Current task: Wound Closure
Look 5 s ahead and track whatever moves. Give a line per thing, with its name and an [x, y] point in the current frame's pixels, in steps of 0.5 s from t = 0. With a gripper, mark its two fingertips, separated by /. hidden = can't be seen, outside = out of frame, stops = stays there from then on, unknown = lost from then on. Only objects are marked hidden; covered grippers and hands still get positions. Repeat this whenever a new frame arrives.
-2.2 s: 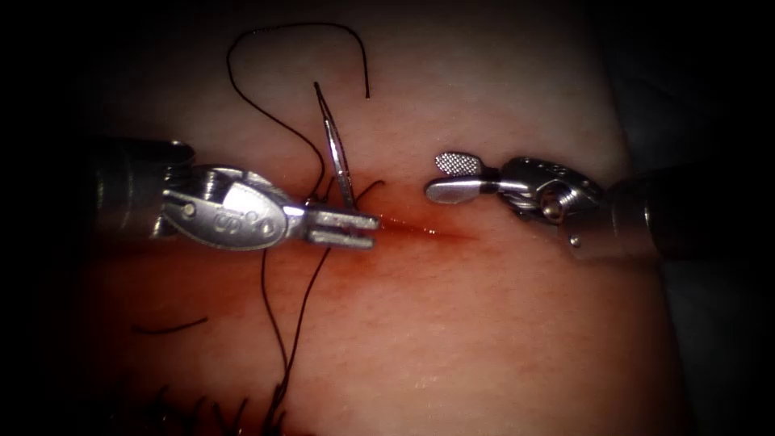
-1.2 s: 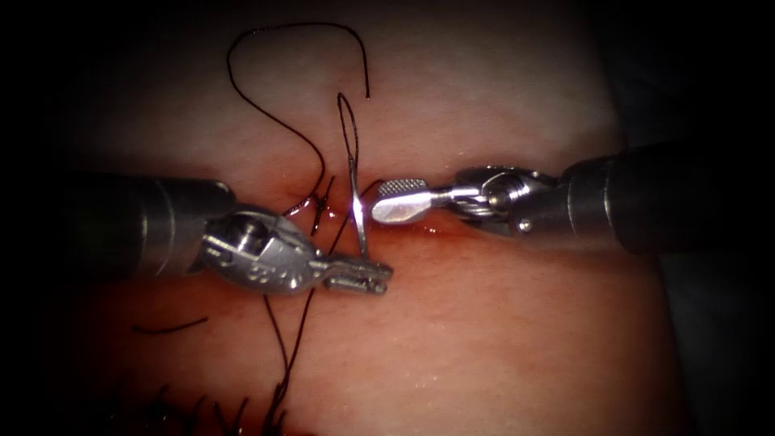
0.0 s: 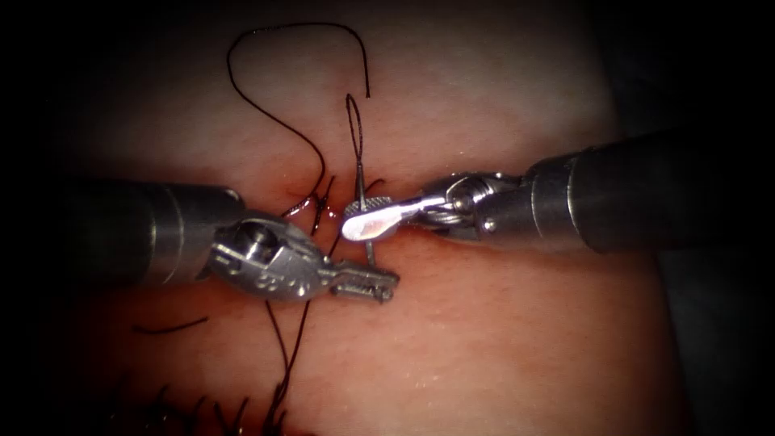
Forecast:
curved metal suture needle: [367, 234] [366, 235] [399, 212] [411, 198] [414, 207] [407, 215] [398, 214] [395, 188] [393, 179] [381, 195] [367, 216]
left gripper: [398, 280]/[391, 296] [396, 285]/[389, 300] [378, 236]/[354, 319] [369, 230]/[362, 259] [365, 233]/[362, 243] [360, 226]/[356, 234] [356, 218]/[351, 224] [356, 223]/[350, 230] [351, 223]/[344, 231] [350, 218]/[343, 231] [350, 212]/[343, 231]
right gripper: [346, 210]/[343, 231] [337, 226]/[335, 231] [372, 196]/[372, 201] [385, 173]/[385, 178] [388, 178]/[388, 184] [381, 180]/[380, 188] [373, 173]/[371, 182] [379, 141]/[375, 152] [382, 127]/[376, 140] [374, 144]/[367, 158] [363, 167]/[355, 183]

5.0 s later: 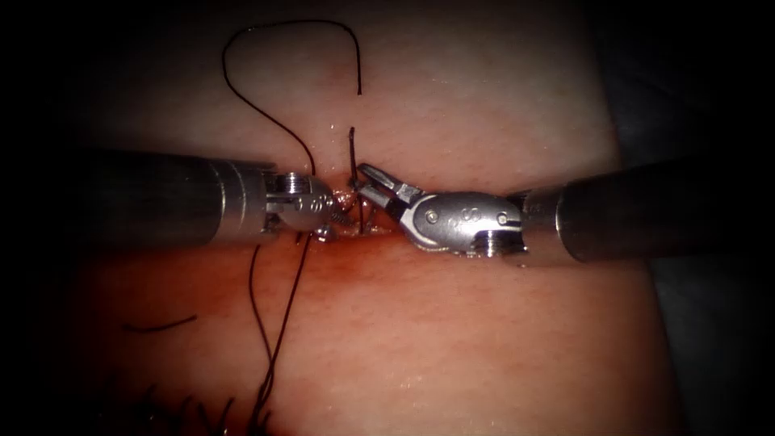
curved metal suture needle: [367, 216] [368, 219] [370, 210] [372, 199] [374, 189] [374, 186] [373, 184] [372, 183] [366, 185] [362, 200] [351, 233]
left gripper: [350, 212]/[343, 231] [337, 197]/[333, 222] [343, 240]/[342, 263] [349, 276]/[349, 297] [353, 283]/[352, 301] [353, 285]/[351, 300] [351, 284]/[350, 298] [351, 282]/[350, 297] [354, 286]/[351, 299] stops
right gripper: [363, 167]/[355, 183] [366, 173]/[357, 189] [366, 166]/[358, 181] [366, 157]/[358, 172] [365, 145]/[357, 158] [362, 139]/[356, 151] [358, 142]/[353, 152] [354, 147]/[350, 155] [343, 154]/[341, 159] [338, 174]/[338, 178] [327, 216]/[327, 219]

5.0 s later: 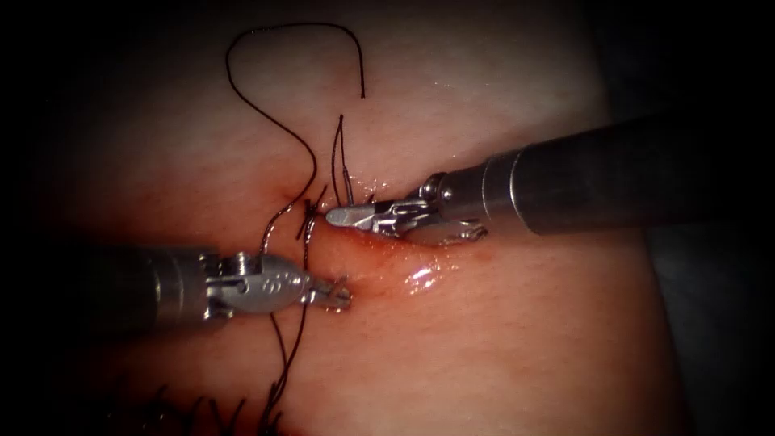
curved metal suture needle: [351, 233] [362, 224] [371, 218] [372, 217] [373, 222] [359, 231] [343, 207] [329, 159] [304, 92] [269, 13] [266, 48]
left gripper: [350, 291]/[348, 304] [342, 261]/[337, 293] [339, 236]/[332, 282] [358, 234]/[351, 268] [370, 243]/[365, 260] [368, 239]/[360, 253] [361, 201]/[356, 210] [331, 161]/[323, 178] [298, 96]/[290, 120] [261, 12]/[256, 41] [251, 60]/[247, 90]
right gripper: [327, 216]/[327, 219] [357, 194]/[356, 199] [387, 175]/[385, 181] [410, 170]/[407, 175] [410, 177]/[408, 184] [403, 184]/[399, 195] [392, 191]/[387, 204] [394, 200]/[392, 225] [396, 207]/[394, 240] [394, 209]/[387, 248] [379, 211]/[362, 255]

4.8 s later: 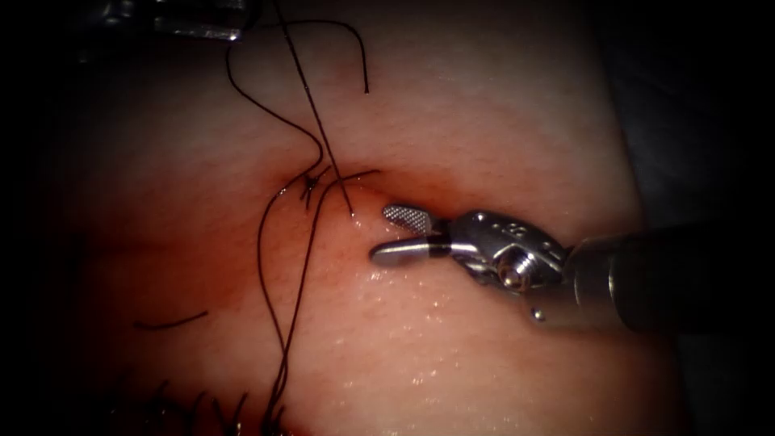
curved metal suture needle: [256, 10] [282, 105] [279, 151] [269, 199] [260, 247] [219, 257] [155, 216] [138, 196] [147, 194] [158, 195] [143, 184]
black suture thread: [298, 188] [300, 190] [300, 197] [301, 213] [302, 229] [298, 228] [287, 207] [282, 197] [286, 195] [287, 205] [285, 212]
left gripper: [245, 4]/[240, 35] [260, 145]/[257, 172] [256, 197]/[251, 224] [249, 253]/[245, 278] [242, 308]/[239, 332] [202, 321]/[200, 344] [136, 273]/[134, 298] [121, 249]/[119, 274] [131, 248]/[130, 273] [144, 246]/[142, 271] [128, 231]/[128, 255]
right gripper: [383, 212]/[369, 256] [373, 210]/[351, 253] [351, 212]/[329, 259] [335, 270]/[320, 304] [319, 327]/[311, 349] [324, 327]/[315, 364] [347, 261]/[335, 329] [354, 241]/[347, 281] [358, 246]/[356, 256] [352, 306]/[349, 318] [344, 358]/[340, 385]

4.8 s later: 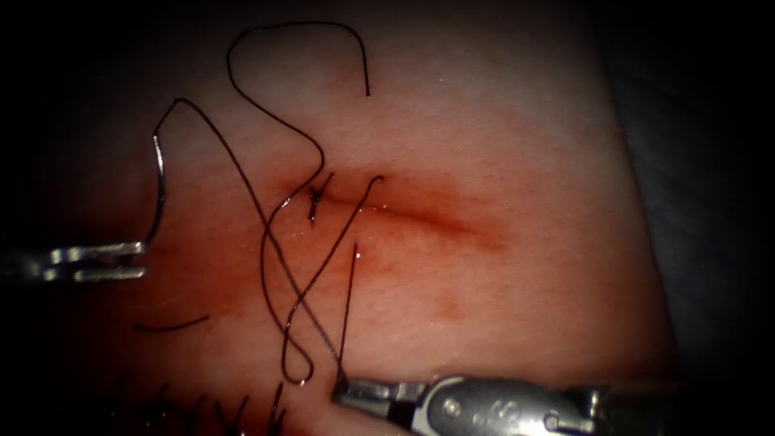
curved metal suture needle: [161, 197] [116, 163] [80, 136] hidden hidden hidden hidden [72, 108] [71, 106] [69, 99] [71, 98]
black suture thread: [286, 218] [284, 202] [284, 188] [286, 184] [286, 180] [285, 176] [282, 185] [272, 209] [277, 204] [296, 198] [298, 199]
left gripper: [147, 247]/[145, 271] [101, 208]/[101, 231] [64, 177]/[65, 199] outside outside outside outside [57, 144]/[62, 165] [56, 144]/[61, 165] [50, 138]/[55, 157] [54, 135]/[58, 154]
right gripper: [339, 383]/[334, 396] [353, 321]/[348, 368] [368, 268]/[363, 340] [390, 244]/[384, 311] [383, 245]/[378, 293] [368, 251]/[365, 277] [354, 308]/[351, 321] [341, 415]/[338, 428] outside [381, 297]/[388, 372] [389, 273]/[396, 345]

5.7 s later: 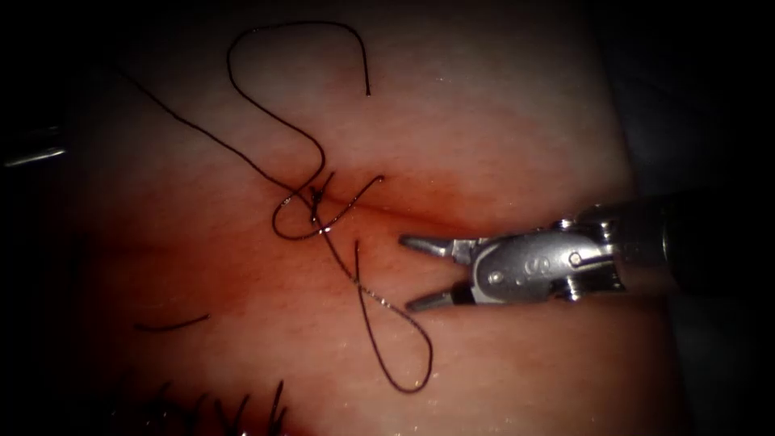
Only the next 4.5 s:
curved metal suture needle: [73, 97] [70, 98] [56, 85] [48, 84] [44, 84] hidden hidden hidden [87, 137] [96, 140]
black suture thread: [300, 201] [303, 203] [308, 208] [288, 219] [286, 227] [311, 230] [335, 233] [339, 237] stops
left gripper: [58, 131]/[63, 150] [56, 133]/[61, 154] [38, 120]/[42, 139] [29, 119]/[34, 139] [24, 119]/[29, 138] outside outside outside [80, 170]/[84, 190] [92, 172]/[95, 193]
right gripper: [400, 240]/[407, 306] [343, 233]/[350, 296] [355, 286]/[355, 297] outside outside outside [574, 366]/[569, 434] [601, 295]/[603, 370] [446, 204]/[450, 275] [372, 205]/[378, 268]

